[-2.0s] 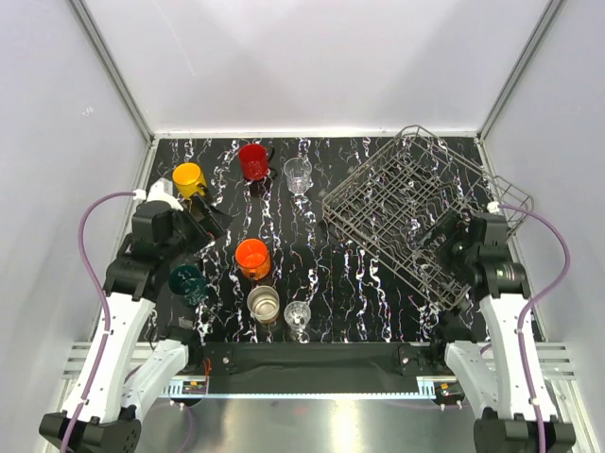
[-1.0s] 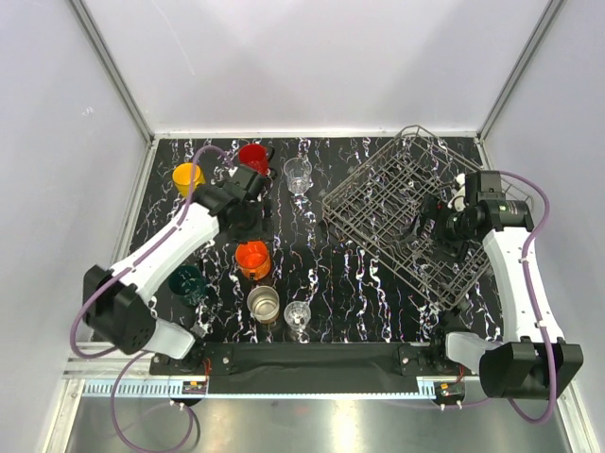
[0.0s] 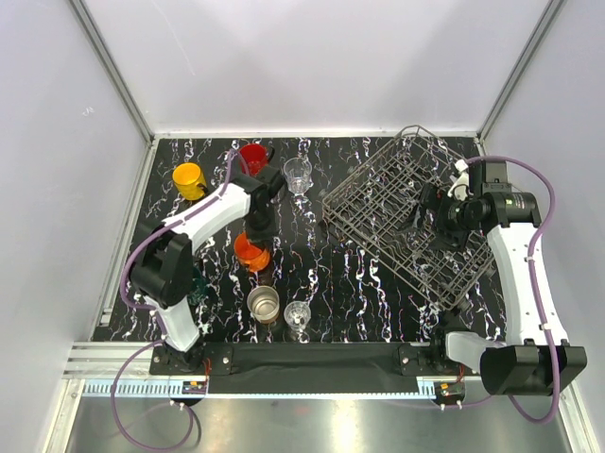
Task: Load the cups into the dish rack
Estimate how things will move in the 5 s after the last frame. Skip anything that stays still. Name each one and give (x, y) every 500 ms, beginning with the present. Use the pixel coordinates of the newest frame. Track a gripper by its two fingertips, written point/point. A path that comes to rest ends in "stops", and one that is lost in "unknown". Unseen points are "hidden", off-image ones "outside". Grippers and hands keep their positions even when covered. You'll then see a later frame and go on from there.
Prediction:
orange mug: (251, 252) (288, 187) (326, 146) (344, 143) (348, 149) (359, 161) (392, 164) (408, 158) (408, 158) hidden (408, 158)
robot's left gripper: (266, 249)/(267, 249) (292, 175)/(293, 174) (321, 136)/(321, 135) (337, 138)/(337, 137) (338, 145)/(336, 140) (278, 184)/(287, 168) (228, 246)/(253, 238) (213, 273)/(241, 269) (206, 278)/(236, 272) (203, 274)/(234, 268) (198, 260)/(231, 256)
robot's right gripper: (400, 230)/(428, 244) (376, 212)/(399, 226) (353, 184)/(363, 193) (343, 174)/(348, 180) (341, 180)/(342, 182) (352, 190)/(354, 191) (393, 187)/(396, 188) (404, 182)/(408, 183) (402, 176)/(405, 177) (396, 175)/(408, 178) (391, 173)/(415, 181)

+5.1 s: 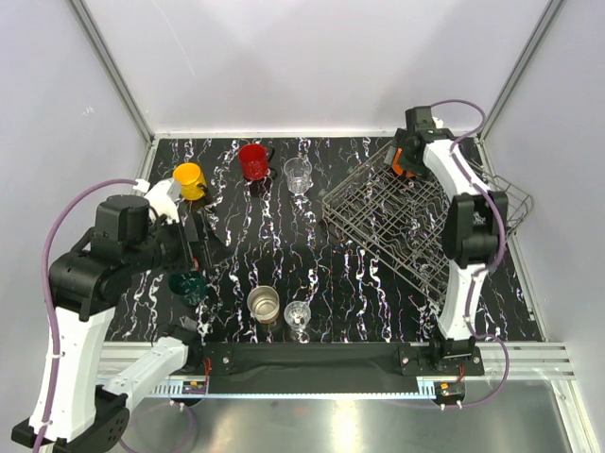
red mug: (254, 161) (254, 161) (254, 161) (254, 161) (254, 161) (254, 161) (254, 161) (254, 156) (259, 150) (268, 165) (280, 171)
robot's left gripper: (198, 255)/(231, 251) (214, 228)/(249, 226) (227, 208)/(259, 191) (229, 166)/(256, 149) (225, 169)/(247, 153) (224, 165)/(244, 149) (232, 173)/(244, 164) (236, 166)/(237, 166) (242, 138)/(243, 137) (261, 156)/(262, 156) (267, 159)/(268, 160)
robot's right gripper: (392, 168)/(419, 178) (355, 207)/(385, 219) (365, 228)/(396, 238) (375, 231)/(408, 240) (389, 238)/(424, 246) (392, 238)/(427, 246) (392, 238)/(428, 246) (391, 236)/(427, 245) (386, 232)/(421, 238) (353, 193)/(383, 201) (319, 152)/(325, 185)

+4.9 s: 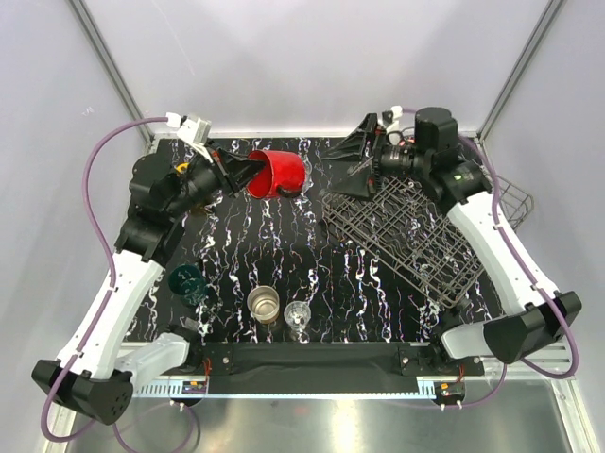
red mug: (277, 175) (289, 160) (295, 144) (302, 133) (302, 132) (299, 137) (324, 144) (359, 161) (380, 176) stops
robot's left gripper: (262, 159)/(264, 160) (276, 146)/(277, 147) (280, 125)/(281, 126) (289, 114)/(290, 115) (290, 116)/(291, 117) (282, 113)/(294, 122) (200, 137)/(233, 142) (191, 196)/(226, 193) (195, 217)/(231, 214) (185, 216)/(222, 215) (182, 218)/(220, 217)
robot's right gripper: (321, 157)/(330, 186) (313, 142)/(314, 177) (309, 144)/(309, 179) (307, 135)/(303, 162) (303, 141)/(300, 158) (298, 151)/(298, 156) (313, 161)/(314, 166) (358, 187)/(361, 189) (379, 196)/(382, 197) (381, 190)/(384, 190) (383, 192)/(386, 192)

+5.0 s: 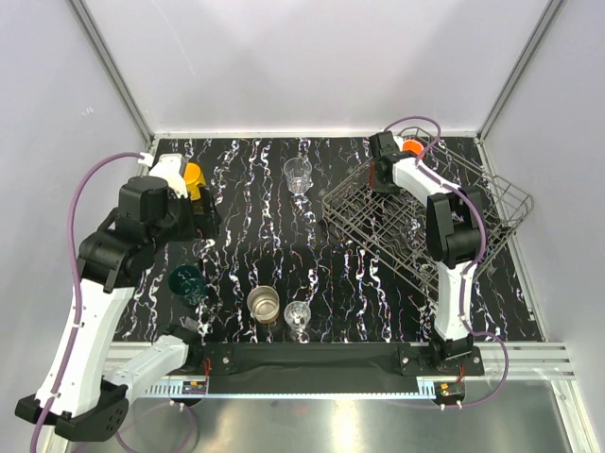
robot's left gripper: (182, 218)/(220, 217) (181, 219)/(220, 217) (194, 216)/(230, 210) (222, 210)/(253, 197) (216, 191)/(242, 176) (191, 156)/(215, 145) (182, 158)/(202, 152) (181, 169)/(200, 163) (185, 175)/(203, 169) (193, 183)/(202, 180) (208, 178)/(208, 178)
robot's right gripper: (383, 192)/(386, 192) (378, 191)/(390, 192) (370, 195)/(394, 200) (364, 207)/(388, 216) (362, 216)/(386, 223) (362, 225)/(386, 231) (369, 232)/(394, 238) (375, 236)/(401, 243) (374, 237)/(400, 244) (374, 237)/(400, 245) (375, 232)/(400, 239)

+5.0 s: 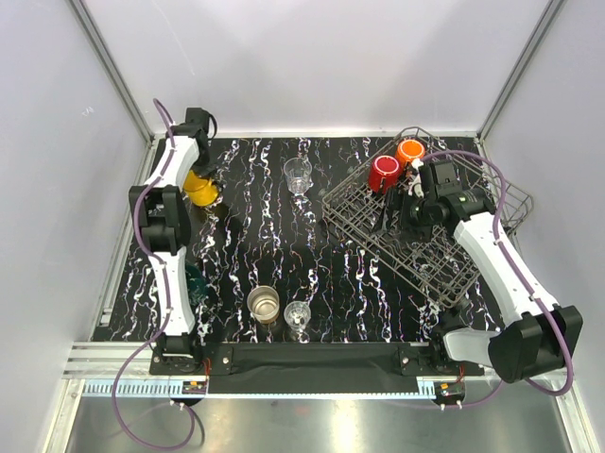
yellow mug: (199, 188) (245, 149) (262, 144) (287, 132) (297, 135) (301, 133) (304, 136) (330, 149) (361, 178) (364, 194) (361, 193)
robot's left gripper: (210, 178)/(210, 178) (248, 138)/(248, 138) (254, 132)/(254, 132) (288, 135)/(288, 135) (296, 132)/(296, 132) (301, 133)/(301, 133) (291, 142)/(301, 139) (204, 153)/(232, 138) (190, 187)/(226, 180) (197, 198)/(233, 194) (198, 203)/(234, 199)
robot's right gripper: (374, 231)/(400, 238) (361, 209)/(385, 217) (342, 154)/(351, 173) (308, 138)/(309, 160) (292, 153)/(294, 166) (292, 156)/(294, 164) (292, 162)/(293, 165) (330, 170)/(332, 173) (362, 201)/(366, 202) (368, 214)/(371, 214) (363, 215)/(367, 215)

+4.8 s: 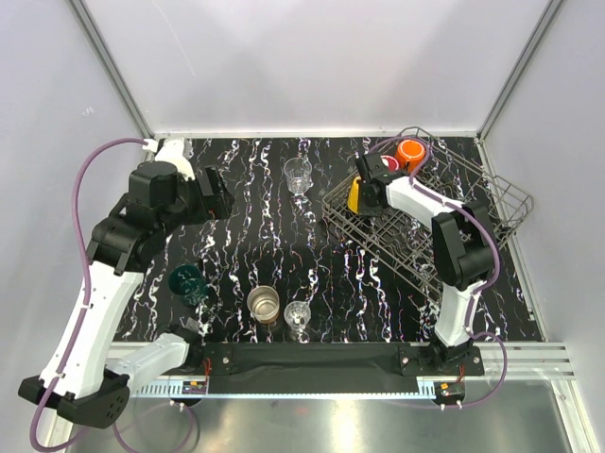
dark green mug: (188, 283) (188, 283) (188, 283) (188, 283) (188, 283) (188, 283) (189, 286) (195, 263) (228, 208) (288, 167) (291, 164)
robot's left gripper: (196, 202)/(232, 198) (206, 204)/(240, 200) (210, 207)/(243, 201) (197, 236)/(230, 225) (189, 266)/(214, 244) (190, 284)/(210, 265) (194, 286)/(207, 275) (200, 276)/(201, 276) (238, 192)/(239, 192) (295, 176)/(296, 177) (289, 182)/(289, 183)
robot's right gripper: (364, 216)/(368, 216) (359, 211)/(363, 211) (350, 217)/(368, 218) (356, 201)/(379, 203) (367, 209)/(392, 211) (358, 215)/(384, 218) (361, 212)/(386, 215) (362, 206)/(388, 210) (352, 181)/(374, 190) (330, 157)/(336, 182) (332, 141)/(332, 176)

